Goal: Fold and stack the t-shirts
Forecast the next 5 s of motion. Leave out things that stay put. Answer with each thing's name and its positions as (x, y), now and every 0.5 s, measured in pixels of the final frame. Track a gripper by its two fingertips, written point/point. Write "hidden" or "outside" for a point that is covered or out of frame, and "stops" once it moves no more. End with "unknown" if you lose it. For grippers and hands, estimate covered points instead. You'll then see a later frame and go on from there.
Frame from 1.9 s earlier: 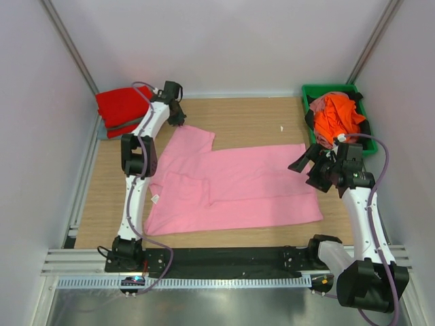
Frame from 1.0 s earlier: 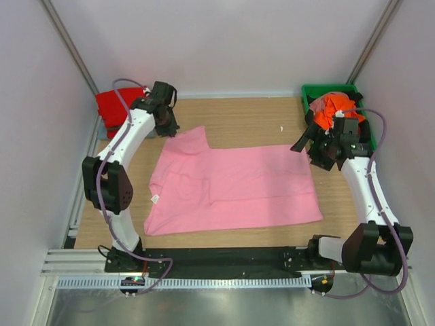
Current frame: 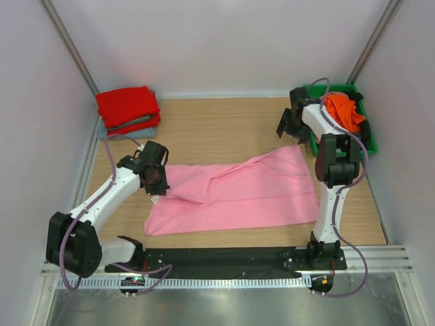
robot's left gripper: (164, 193)/(164, 193) (165, 191)/(165, 191) (165, 191)/(165, 191) (165, 183)/(165, 183) (163, 175)/(163, 175) (155, 179)/(156, 179) (152, 186)/(152, 186) (147, 199)/(157, 197) (147, 199)/(165, 193) (165, 194)/(176, 190) (178, 173)/(186, 170)
robot's right gripper: (282, 137)/(299, 143) (287, 141)/(298, 145) (292, 143)/(292, 144) (297, 146)/(297, 146) (308, 146)/(308, 146) (317, 160)/(317, 160) (320, 168)/(320, 168) (310, 176)/(329, 185) (300, 167)/(323, 177) (279, 177)/(299, 185) (273, 174)/(292, 184)

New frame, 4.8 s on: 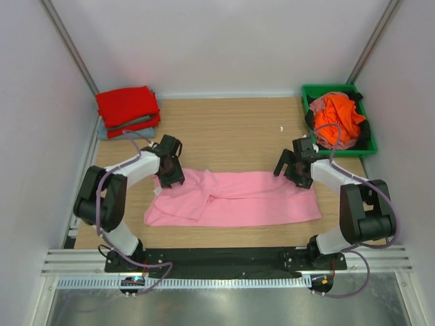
pink t-shirt: (232, 198) (215, 189) (208, 182) (208, 179) (207, 181) (205, 185) (204, 187) (204, 187) (204, 187) (212, 174) (217, 166)
robot's left gripper: (171, 187)/(181, 183) (201, 129)/(209, 126) (220, 109)/(240, 105) (157, 136)/(182, 132) (146, 184)/(171, 181) (145, 190)/(169, 187) (155, 197)/(177, 195) (152, 194)/(173, 191) (150, 194)/(172, 190) (149, 193)/(171, 188) (147, 193)/(169, 187)
robot's right gripper: (276, 176)/(296, 185) (235, 194)/(252, 203) (206, 185)/(229, 188) (233, 161)/(249, 164) (237, 209)/(248, 208) (226, 239)/(234, 238) (214, 161)/(236, 163) (217, 121)/(231, 124) (213, 123)/(220, 125) (231, 119)/(231, 119) (232, 109)/(236, 111)

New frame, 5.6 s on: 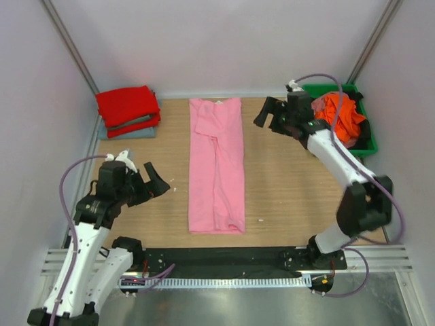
pink t-shirt: (217, 166) (217, 166) (217, 166) (217, 166) (217, 167) (218, 169) (218, 167) (217, 151) (217, 148) (217, 147) (217, 145)
robot's left gripper: (149, 195)/(169, 186) (173, 223)/(187, 217) (178, 230)/(190, 224) (186, 227)/(193, 223) (189, 227)/(191, 227) (194, 232)/(194, 232) (198, 219)/(198, 219) (194, 182)/(194, 182) (194, 162)/(194, 162) (194, 157)/(194, 157) (194, 148)/(194, 148)
robot's right gripper: (254, 123)/(274, 129) (241, 216)/(256, 218) (241, 225)/(254, 229) (240, 225)/(247, 228) (243, 227)/(244, 228) (249, 229)/(250, 230) (250, 218)/(251, 218) (248, 173)/(249, 173) (247, 153)/(247, 153) (244, 149)/(244, 149) (243, 141)/(244, 141)

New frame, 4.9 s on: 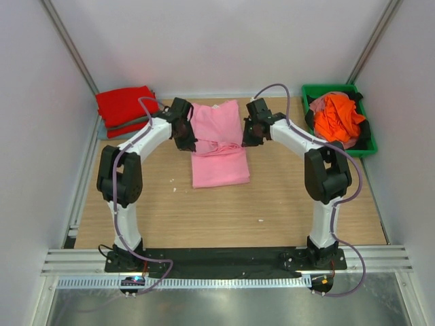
pink t-shirt: (217, 145) (217, 144) (217, 142) (217, 142) (217, 142) (217, 142) (217, 142) (218, 143) (223, 162) (223, 180) (221, 174)
robot's left gripper: (194, 150)/(195, 150) (195, 151)/(195, 151) (191, 130)/(201, 125) (184, 147)/(196, 142) (192, 186)/(204, 182) (191, 186)/(203, 182) (193, 185)/(200, 182) (198, 182)/(198, 182) (204, 199)/(204, 199) (196, 213)/(196, 213) (190, 183)/(190, 183)
robot's right gripper: (244, 145)/(245, 145) (243, 144)/(244, 144) (233, 124)/(249, 128) (243, 141)/(259, 145) (246, 177)/(261, 182) (244, 176)/(255, 179) (244, 176)/(250, 178) (246, 177)/(247, 178) (255, 195)/(256, 195) (261, 208)/(262, 209) (254, 173)/(255, 173)

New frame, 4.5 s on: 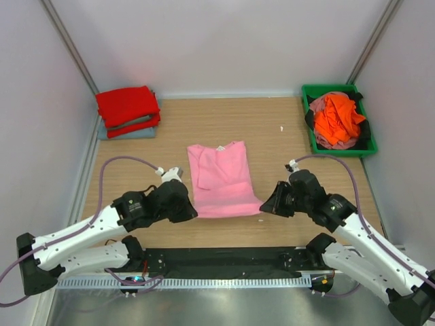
pink t-shirt: (223, 181) (221, 174) (219, 167) (217, 163) (218, 163) (219, 164) stops
robot's left gripper: (196, 213)/(196, 213) (190, 183)/(190, 183) (188, 154)/(188, 154) (171, 148)/(186, 140) (181, 148)/(198, 143) (182, 161)/(199, 157) (186, 156)/(203, 153) (179, 168)/(195, 165) (171, 171)/(194, 167) (171, 161)/(193, 156) (175, 163)/(192, 154)
robot's right gripper: (261, 208)/(262, 208) (254, 173)/(255, 173) (249, 142)/(250, 143) (240, 128)/(257, 133) (228, 147)/(236, 149) (247, 191)/(253, 193) (234, 152)/(238, 153) (231, 187)/(233, 187) (228, 181)/(241, 183) (243, 145)/(261, 150) (238, 150)/(254, 154)

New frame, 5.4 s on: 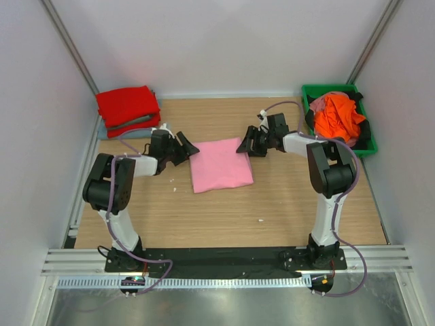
pink t-shirt: (220, 166) (226, 166) (212, 155) (181, 132) (174, 103) (163, 73) (140, 73) (136, 79) (132, 89) (129, 96) (128, 102)
robot's left gripper: (189, 157)/(198, 151) (205, 157)/(206, 157) (201, 136)/(201, 136) (179, 109)/(179, 109) (166, 88)/(166, 88) (151, 53)/(151, 52) (124, 51)/(124, 51) (128, 57)/(128, 57) (118, 69)/(118, 69) (111, 76)/(111, 76) (104, 92)/(109, 84)
robot's right gripper: (237, 152)/(246, 156) (235, 151)/(245, 155) (253, 162)/(271, 169) (237, 195)/(254, 197) (235, 195)/(252, 196) (235, 196)/(253, 197) (235, 196)/(252, 197) (235, 196)/(252, 197) (235, 197)/(252, 198) (233, 196)/(251, 197) (232, 195)/(249, 196)

